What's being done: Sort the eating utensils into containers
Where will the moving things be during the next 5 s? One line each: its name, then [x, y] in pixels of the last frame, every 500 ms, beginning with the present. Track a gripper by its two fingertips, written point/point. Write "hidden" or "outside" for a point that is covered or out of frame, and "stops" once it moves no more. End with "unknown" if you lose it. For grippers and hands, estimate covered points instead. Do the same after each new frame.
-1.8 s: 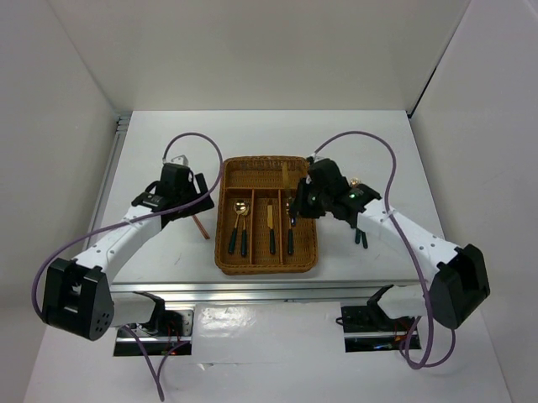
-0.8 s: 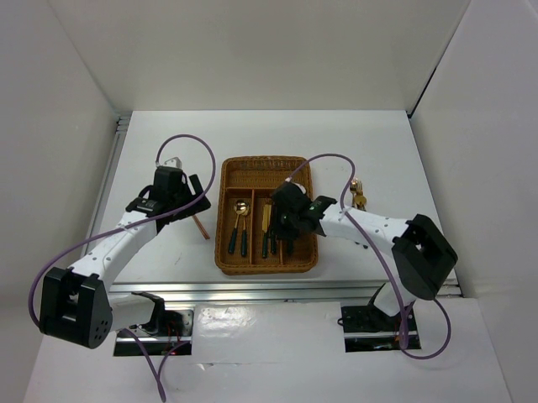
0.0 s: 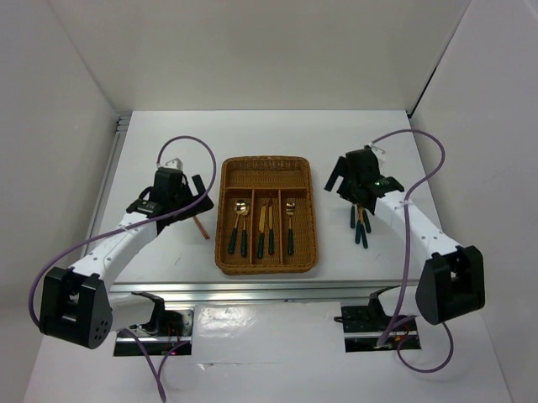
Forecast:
gold fork with green handle: [353, 203] [353, 203] [353, 203] [352, 202] [351, 200] [333, 191] [307, 196] [296, 229] [295, 237] stops
robot's right gripper: [330, 186]/[355, 198] [343, 208]/[360, 215] [342, 211]/[357, 217] [343, 215]/[355, 220] [347, 212]/[350, 214] [327, 200]/[331, 201] [302, 215]/[306, 216] [297, 243]/[301, 244] [286, 231]/[304, 232] [331, 189]/[357, 199] [342, 215]/[362, 224]

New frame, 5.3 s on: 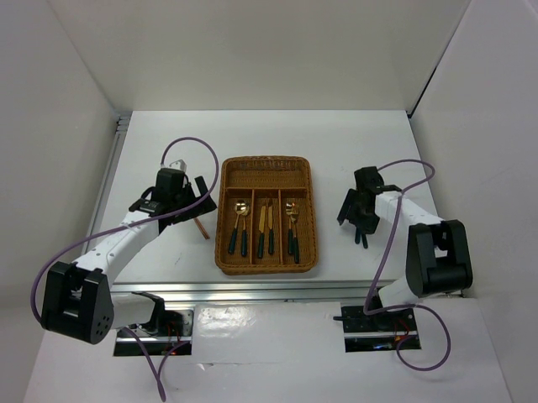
gold spoon with green handle: [360, 219] [358, 217] [351, 209] [328, 176] [277, 195] [249, 212] [245, 217] [241, 234] stops
robot's left gripper: [191, 214]/[215, 205] [191, 214]/[215, 205] [191, 215]/[215, 206] [191, 215]/[215, 206] [185, 214]/[209, 204] [176, 216]/[199, 203] stops
robot's right gripper: [342, 223]/[361, 232] [344, 227]/[358, 233] [348, 228]/[352, 229] [327, 191]/[332, 192] [279, 214]/[283, 214] [247, 231]/[251, 231] [241, 230]/[245, 231] [233, 227]/[243, 230] [265, 186]/[289, 193] [346, 199]/[367, 210] [350, 216]/[369, 226]

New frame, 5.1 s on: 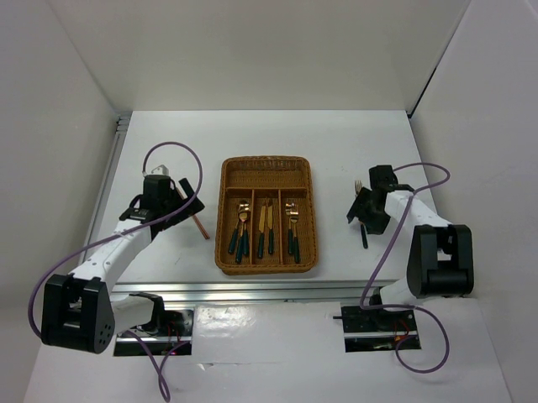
gold knife with green handle: [361, 222] [360, 222] [355, 220] [333, 192] [281, 202] [272, 219] [266, 233] stops
gold fork with green handle: [363, 207] [363, 207] hidden [376, 208] stops
robot's right gripper: [351, 221]/[369, 232] [352, 228]/[365, 235] [351, 230]/[354, 232] [330, 205]/[334, 206] [276, 213]/[280, 213] [269, 234]/[273, 235] [261, 233]/[272, 235] [287, 177]/[313, 185] [354, 198]/[378, 214] [355, 217]/[376, 230] [358, 221]/[373, 231]

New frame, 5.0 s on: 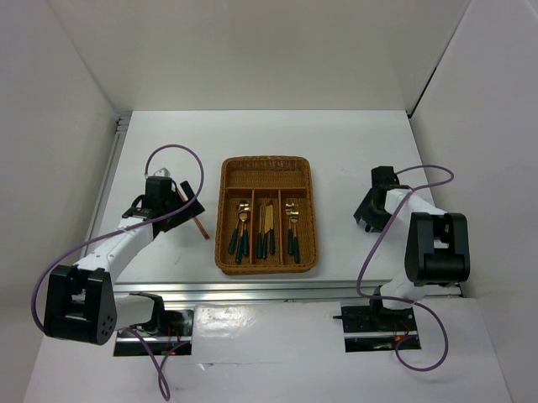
gold fork with green handle: [376, 208] [369, 202] [330, 179] [301, 197] [297, 221] [296, 235] stops
robot's left gripper: [180, 221]/[203, 208] [180, 221]/[203, 209] [179, 221]/[203, 209] [179, 221]/[202, 208] [179, 222]/[202, 209] [176, 221]/[199, 208] [177, 221]/[194, 212] [180, 220]/[195, 213] [181, 222]/[194, 216] [182, 219]/[193, 214] [185, 217]/[189, 215]
robot's right gripper: [359, 222]/[373, 230] [363, 221]/[367, 224] [323, 198]/[328, 199] [300, 219]/[304, 219] [300, 242]/[304, 243] [286, 241]/[304, 245] [288, 221]/[307, 224] [296, 218]/[316, 222] stops

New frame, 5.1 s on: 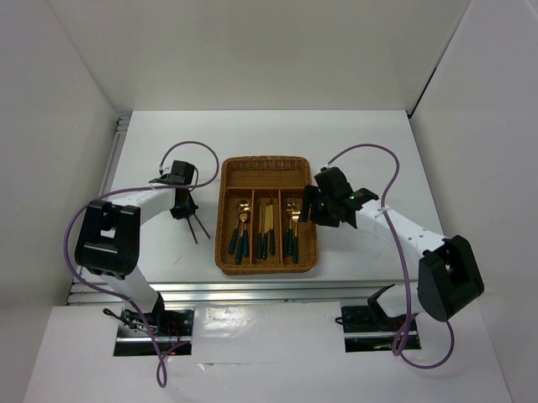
copper chopstick: [186, 213] [185, 211] [196, 193] [218, 169] [227, 165] [228, 173] [231, 190] [233, 198] [234, 199] [235, 185] [240, 160]
robot's left gripper: [185, 217]/[189, 215] [182, 219]/[186, 217] [189, 194]/[192, 192] [220, 170]/[224, 166] [237, 164]/[245, 155] [214, 174]/[230, 165] [226, 200]/[239, 193] [229, 207]/[239, 201] [232, 207]/[235, 205] [233, 190]/[236, 188] [238, 164]/[241, 162]
robot's right gripper: [300, 219]/[319, 222] [301, 218]/[320, 222] [318, 202]/[338, 208] [343, 185]/[362, 196] [343, 181]/[363, 192] [339, 184]/[358, 196] stops

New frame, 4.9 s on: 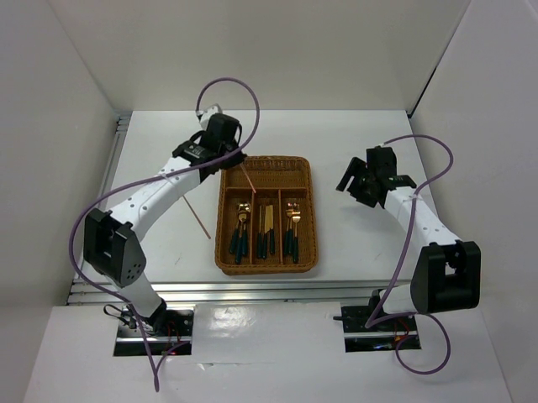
copper chopstick: [239, 160] [245, 164] [256, 171] [264, 180] [266, 172] stops
robot's left gripper: [238, 157]/[241, 155] [244, 165]/[246, 161] [255, 171]/[256, 167] [258, 182]/[259, 178] [267, 183]/[270, 171] [259, 158]/[268, 136] [203, 187]/[223, 173] [185, 217]/[203, 205] [186, 220]/[204, 207] [188, 219]/[200, 210] [191, 215]/[197, 211]

